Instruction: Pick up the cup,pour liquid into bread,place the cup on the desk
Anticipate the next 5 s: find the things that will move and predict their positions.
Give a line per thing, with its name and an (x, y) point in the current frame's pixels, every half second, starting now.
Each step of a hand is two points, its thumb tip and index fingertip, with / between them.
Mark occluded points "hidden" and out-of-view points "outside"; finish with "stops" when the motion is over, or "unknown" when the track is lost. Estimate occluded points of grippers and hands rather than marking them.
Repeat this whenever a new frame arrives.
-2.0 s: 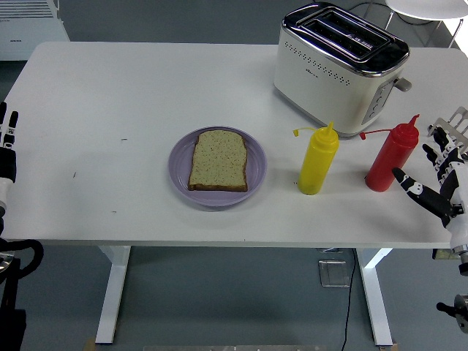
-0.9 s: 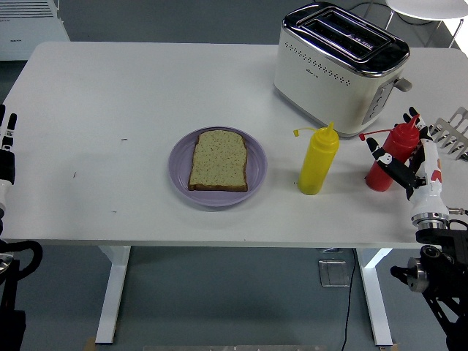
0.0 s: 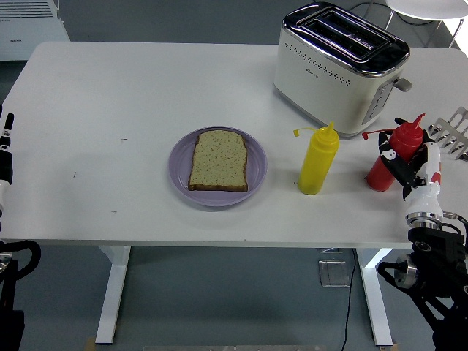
red squeeze bottle: (395, 156) (406, 156) (416, 140) (434, 71) (382, 26) (355, 51) (344, 53) (320, 70) (316, 55) (286, 83) (309, 49)
right hand: (382, 135)/(397, 120) (392, 148)/(401, 123) (404, 126)/(412, 105) (409, 63)/(416, 33) (350, 36)/(350, 4) (324, 72)/(319, 31) (316, 76)/(305, 39) (298, 96)/(280, 63) (293, 81)/(275, 44) (268, 110)/(246, 79) (284, 74)/(268, 35)

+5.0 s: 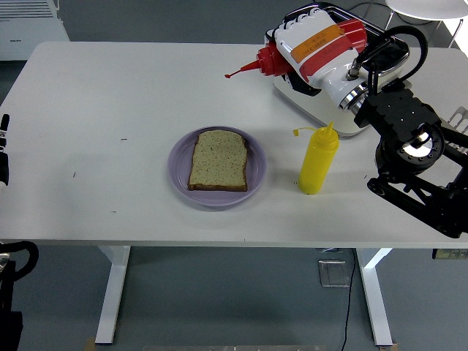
red squeeze bottle: (309, 49) (342, 18) (393, 49) (430, 81) (435, 113) (410, 136) (396, 147) (389, 152) stops
right hand: (284, 74)/(268, 35) (314, 35)/(316, 0) (367, 41)/(369, 15) (414, 68)/(420, 41) (421, 102)/(430, 75) (395, 124)/(402, 101) (381, 133)/(387, 113) (375, 137)/(380, 119) (375, 139)/(380, 121) (374, 137)/(380, 120) (372, 142)/(377, 125)

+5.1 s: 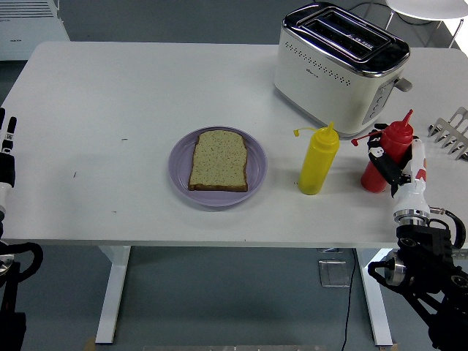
right hand: (371, 143)/(377, 126) (369, 140)/(387, 117) (364, 144)/(390, 113) (369, 151)/(407, 117) (376, 154)/(420, 116) (393, 149)/(436, 115) (446, 134)/(467, 121) outside outside outside outside

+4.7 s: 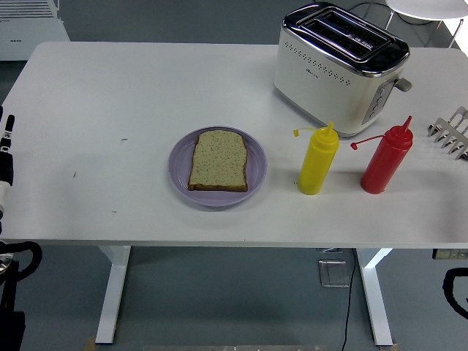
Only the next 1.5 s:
left hand: (0, 142)/(0, 105) (0, 142)/(0, 105) (0, 140)/(0, 102) (0, 132)/(0, 99)

